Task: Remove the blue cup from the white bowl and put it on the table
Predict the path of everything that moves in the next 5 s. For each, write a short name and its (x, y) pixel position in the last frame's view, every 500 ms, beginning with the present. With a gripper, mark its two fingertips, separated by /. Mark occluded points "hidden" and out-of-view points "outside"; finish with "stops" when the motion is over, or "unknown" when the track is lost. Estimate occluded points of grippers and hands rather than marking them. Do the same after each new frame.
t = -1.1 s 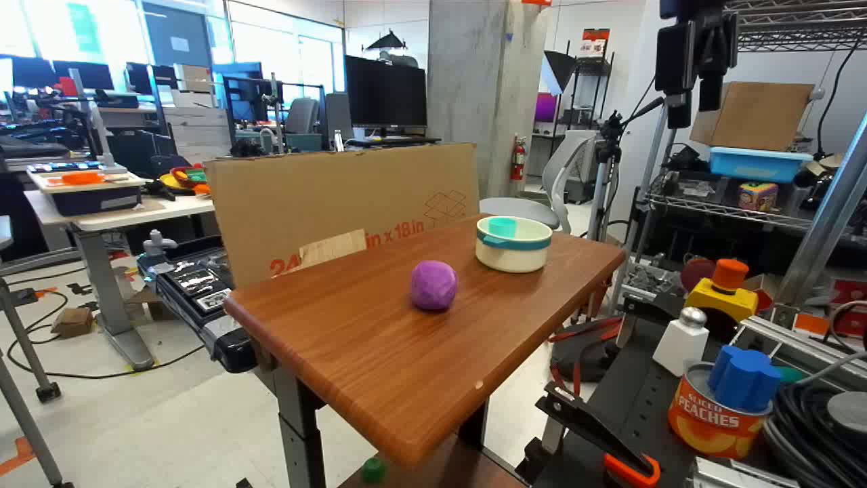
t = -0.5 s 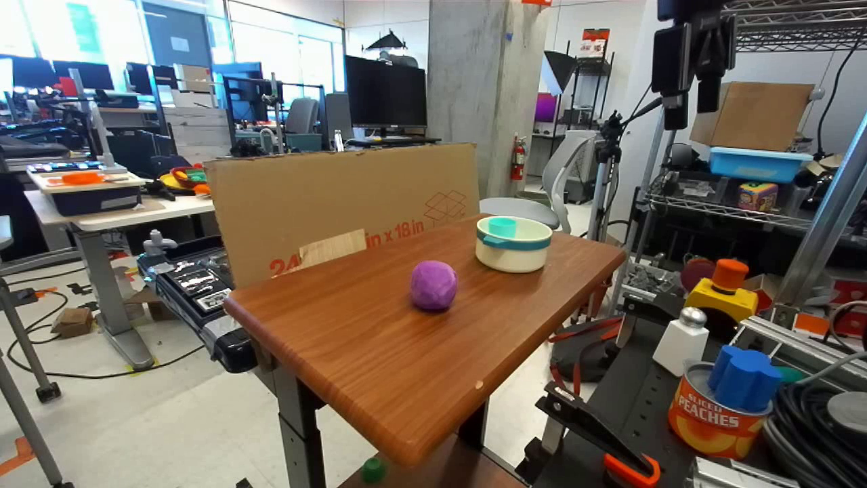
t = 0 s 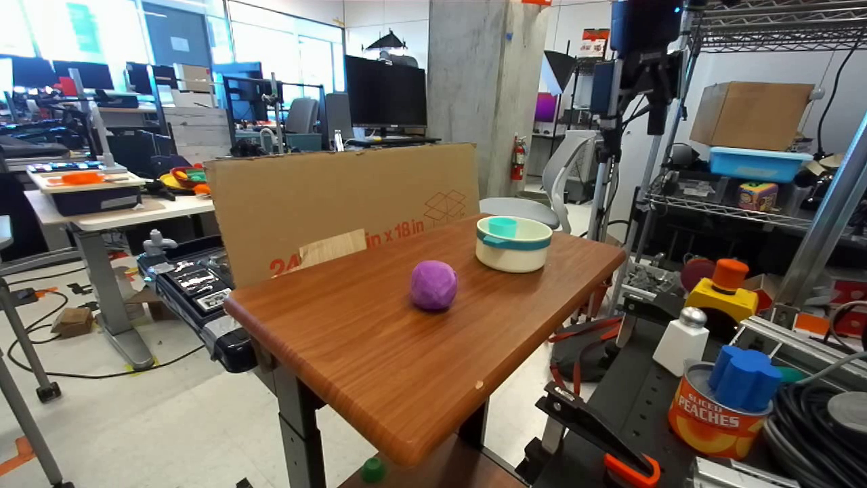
blue cup: (501, 239) (501, 239) (501, 239) (501, 239) (501, 239) (503, 238) (498, 211) (476, 157) (440, 180) (419, 202) (408, 222)
gripper: (652, 137)/(612, 149) (586, 181)/(540, 182) (554, 191)/(508, 191) (533, 210)/(489, 212) (522, 224)/(480, 227) (509, 226)/(487, 228) (506, 204)/(488, 204) (484, 125)/(465, 118) (447, 149)/(427, 143) (420, 206)/(401, 202) (410, 221)/(391, 217)

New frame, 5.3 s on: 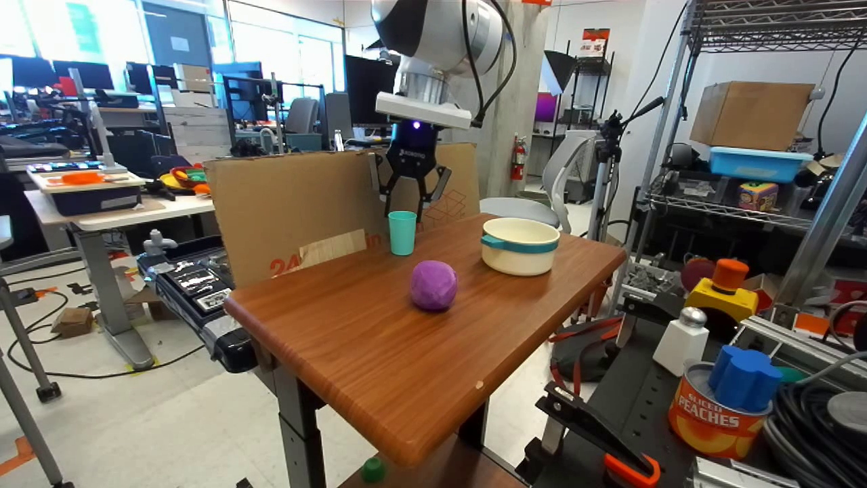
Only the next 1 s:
gripper: (416, 222)/(388, 218) (450, 192)/(398, 189) (496, 156)/(443, 152)

